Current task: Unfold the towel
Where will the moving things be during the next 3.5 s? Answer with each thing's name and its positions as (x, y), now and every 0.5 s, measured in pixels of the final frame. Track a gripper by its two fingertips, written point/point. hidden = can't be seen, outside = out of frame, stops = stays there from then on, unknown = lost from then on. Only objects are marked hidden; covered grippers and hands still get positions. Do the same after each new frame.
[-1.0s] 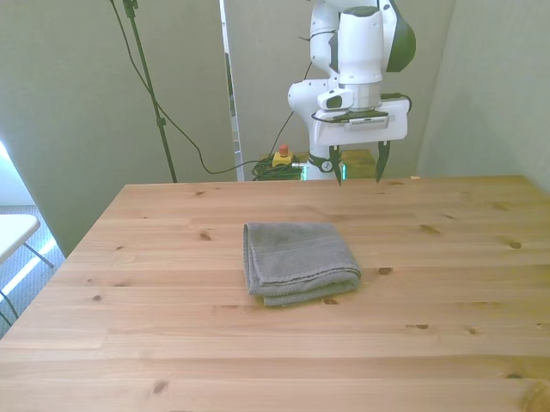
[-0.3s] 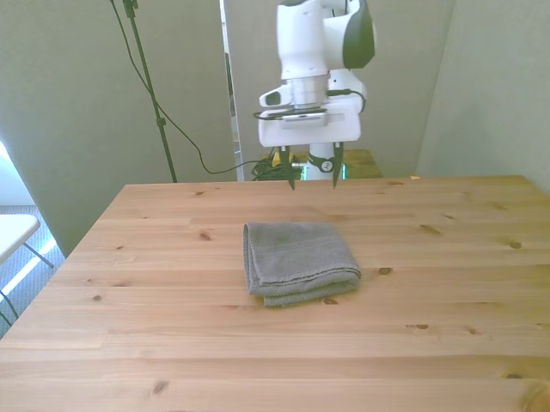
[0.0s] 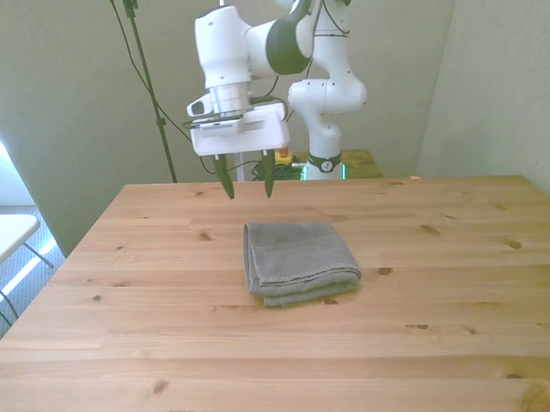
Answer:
gray towel: (299, 262) (299, 262) (299, 262) (302, 262) (305, 263) (308, 264) (328, 255) (346, 251)
gripper: (234, 195)/(267, 194) (219, 231)/(251, 227) (231, 242)/(259, 235) (242, 243)/(260, 238) (252, 241)/(253, 241) (310, 211)/(310, 211) (370, 189)/(370, 189) (404, 190)/(404, 190)

